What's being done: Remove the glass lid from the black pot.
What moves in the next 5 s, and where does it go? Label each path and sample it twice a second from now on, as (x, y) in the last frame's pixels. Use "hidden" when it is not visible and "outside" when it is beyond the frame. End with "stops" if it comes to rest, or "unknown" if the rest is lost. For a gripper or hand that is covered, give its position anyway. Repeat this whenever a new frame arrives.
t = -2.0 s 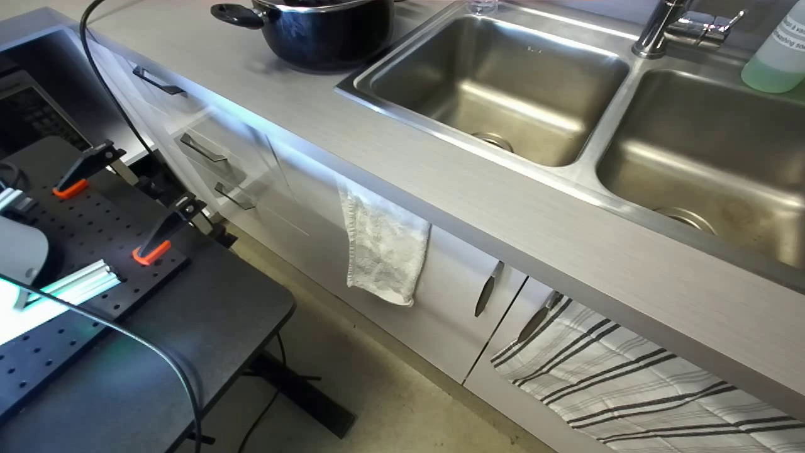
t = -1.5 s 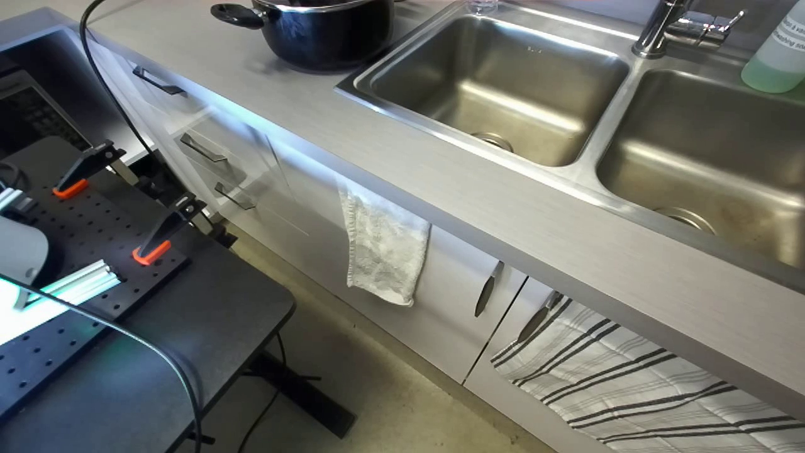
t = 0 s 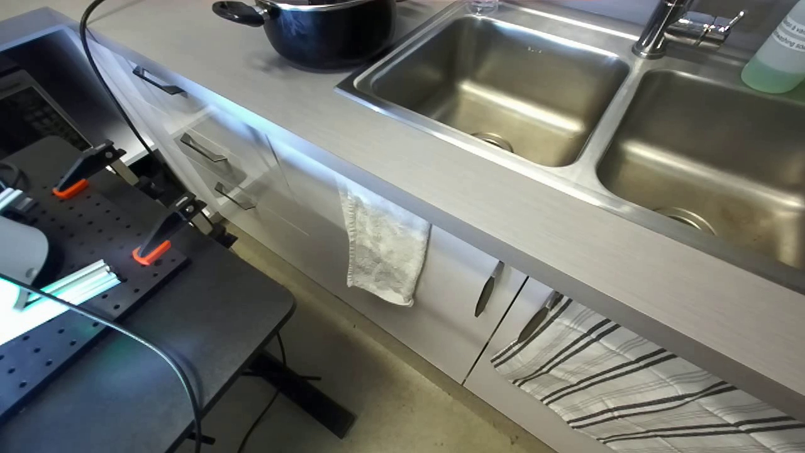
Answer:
glass lid: (321, 1) (321, 1) (321, 1) (313, 0) hidden hidden hidden hidden hidden (153, 7) (175, 18)

